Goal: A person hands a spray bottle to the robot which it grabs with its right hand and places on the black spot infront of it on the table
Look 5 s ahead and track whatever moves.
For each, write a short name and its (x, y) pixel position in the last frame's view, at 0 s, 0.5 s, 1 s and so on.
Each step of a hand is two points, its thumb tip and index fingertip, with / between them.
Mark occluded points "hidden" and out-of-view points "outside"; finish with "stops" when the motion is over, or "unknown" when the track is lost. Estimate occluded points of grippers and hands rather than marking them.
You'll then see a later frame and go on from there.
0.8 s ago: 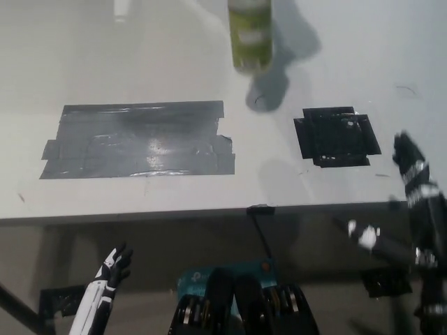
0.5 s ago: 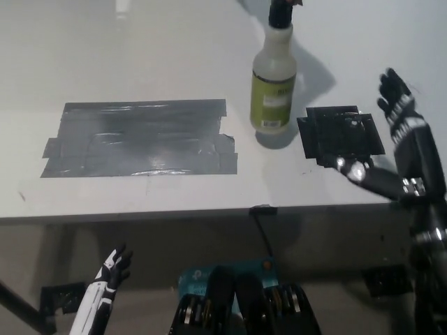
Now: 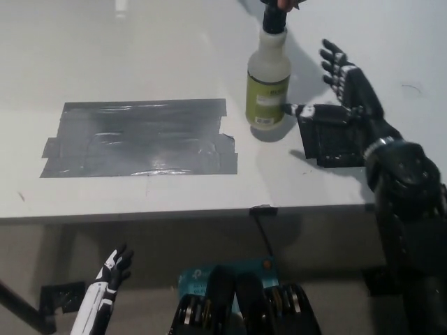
spray bottle with green label: (270, 61) (271, 58) (271, 53) (268, 51) (274, 57) (311, 57) (353, 55) (337, 82) (329, 92) stops
left robot hand: (116, 251)/(126, 244) (115, 255)/(125, 248) (117, 251)/(126, 244) (117, 251)/(127, 244) (117, 253)/(127, 246) (116, 255)/(125, 248) (115, 258)/(125, 251) (115, 264)/(125, 257) (116, 261)/(126, 254) stops
right robot hand: (281, 108)/(323, 40) (247, 107)/(288, 51) (246, 95)/(285, 40) (241, 93)/(283, 54) (245, 95)/(289, 67) (277, 91)/(325, 69) (313, 88)/(365, 73) (300, 112)/(347, 97) (294, 122)/(342, 104) (299, 127)/(345, 99) (315, 132)/(355, 90)

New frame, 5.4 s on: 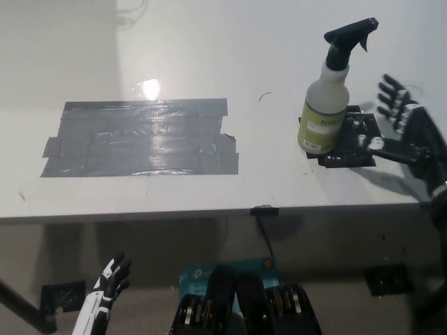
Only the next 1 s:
left robot hand: (113, 259)/(123, 253) (114, 255)/(123, 248) (113, 248)/(122, 242)
right robot hand: (358, 140)/(384, 75) (386, 191)/(438, 107) (328, 274)/(368, 185)

